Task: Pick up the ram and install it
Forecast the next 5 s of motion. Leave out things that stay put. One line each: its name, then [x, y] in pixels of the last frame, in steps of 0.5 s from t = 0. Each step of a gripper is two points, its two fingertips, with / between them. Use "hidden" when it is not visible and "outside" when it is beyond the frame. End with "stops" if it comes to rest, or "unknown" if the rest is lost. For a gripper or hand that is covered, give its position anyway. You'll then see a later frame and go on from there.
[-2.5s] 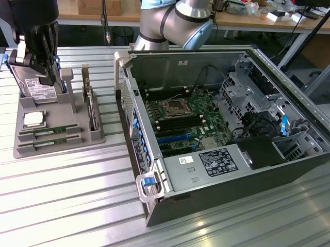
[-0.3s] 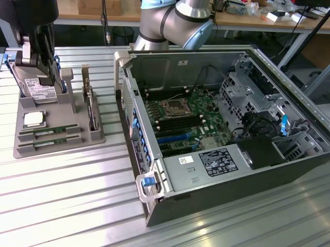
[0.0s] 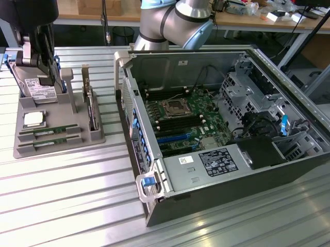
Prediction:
gripper: [50, 83]/[50, 83] [50, 83]/[50, 83] [50, 83]/[50, 83] [49, 83]/[49, 83] [49, 83]/[49, 83] [50, 81]/[49, 86] [50, 81]/[49, 88] [50, 82]/[50, 90] [51, 85]/[50, 93] [51, 87]/[51, 94] [52, 89]/[51, 96]

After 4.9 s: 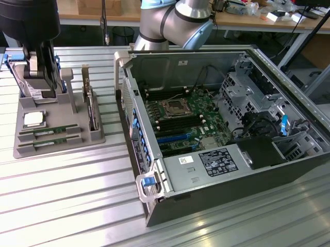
gripper: [52, 89]/[51, 96] [52, 90]/[52, 97] [52, 91]/[52, 98] [53, 92]/[52, 99] [53, 93]/[53, 100] [53, 94]/[53, 101] [54, 95]/[53, 102] [54, 96]/[54, 103] [54, 96]/[54, 104] stops

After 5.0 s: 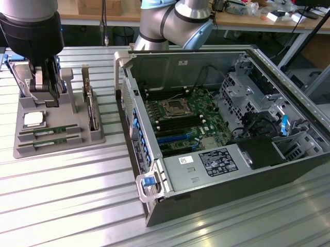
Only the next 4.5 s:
gripper: [55, 98]/[54, 105] [55, 99]/[55, 106] [55, 99]/[55, 107] [56, 100]/[55, 107] [56, 101]/[55, 108] [56, 102]/[56, 109] [56, 103]/[56, 110] stops

